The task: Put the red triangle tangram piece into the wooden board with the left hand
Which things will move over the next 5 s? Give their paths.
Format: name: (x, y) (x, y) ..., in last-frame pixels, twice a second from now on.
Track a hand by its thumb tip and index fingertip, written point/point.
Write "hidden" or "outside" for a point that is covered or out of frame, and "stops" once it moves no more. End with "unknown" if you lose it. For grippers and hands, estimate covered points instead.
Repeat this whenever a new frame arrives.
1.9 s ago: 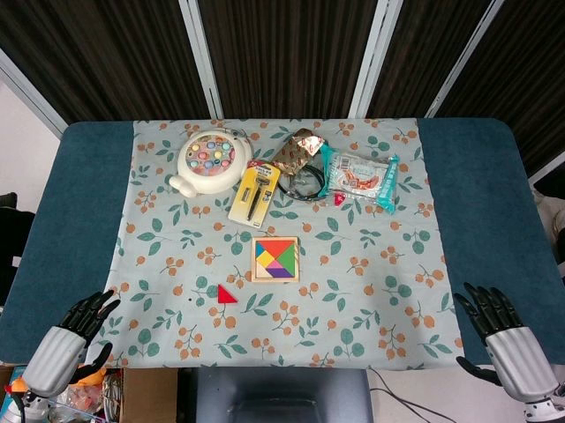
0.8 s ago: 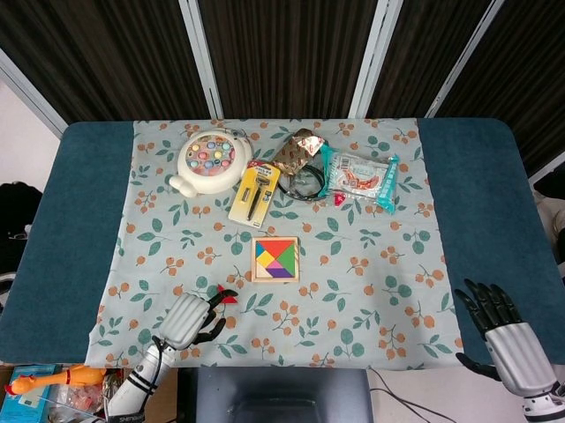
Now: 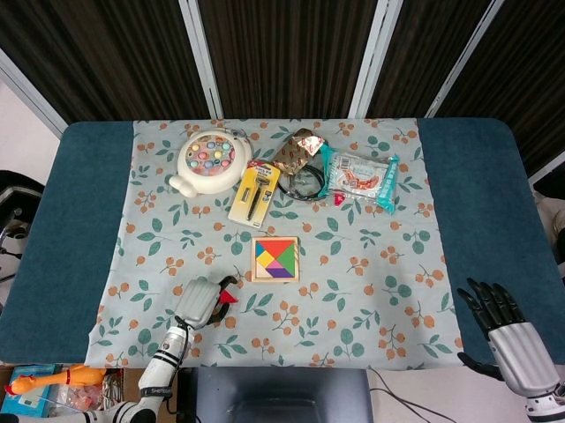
red triangle tangram piece: (225, 296) (225, 296) (225, 295) (227, 289) (247, 281) (250, 274) (254, 272) (256, 273) (259, 272) stops
left robot hand: (227, 303)/(237, 282) (223, 303)/(232, 287) (223, 300)/(230, 288) (226, 294)/(233, 281) (244, 286)/(252, 273) (248, 279)/(255, 266) (252, 277)/(258, 264) (254, 278)/(260, 266) (256, 278)/(262, 265) stops

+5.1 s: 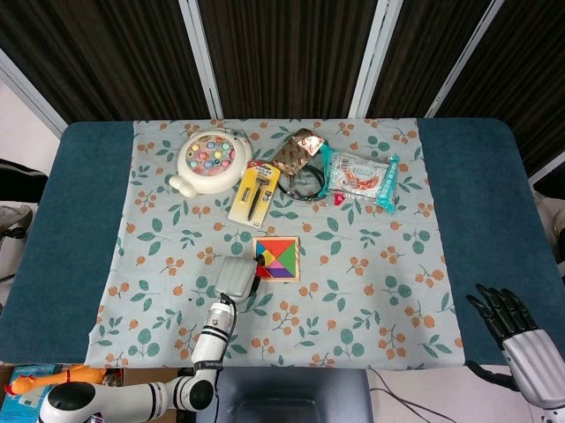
left robot hand: (258, 276)/(263, 264) (258, 278)/(264, 265) (257, 277)/(262, 264) (258, 278)/(263, 265) (258, 279)/(267, 256) (252, 280)/(262, 257) (239, 283)/(247, 261) (245, 287)/(252, 264) (246, 288)/(254, 266) (249, 289)/(255, 268) (244, 293)/(255, 266)

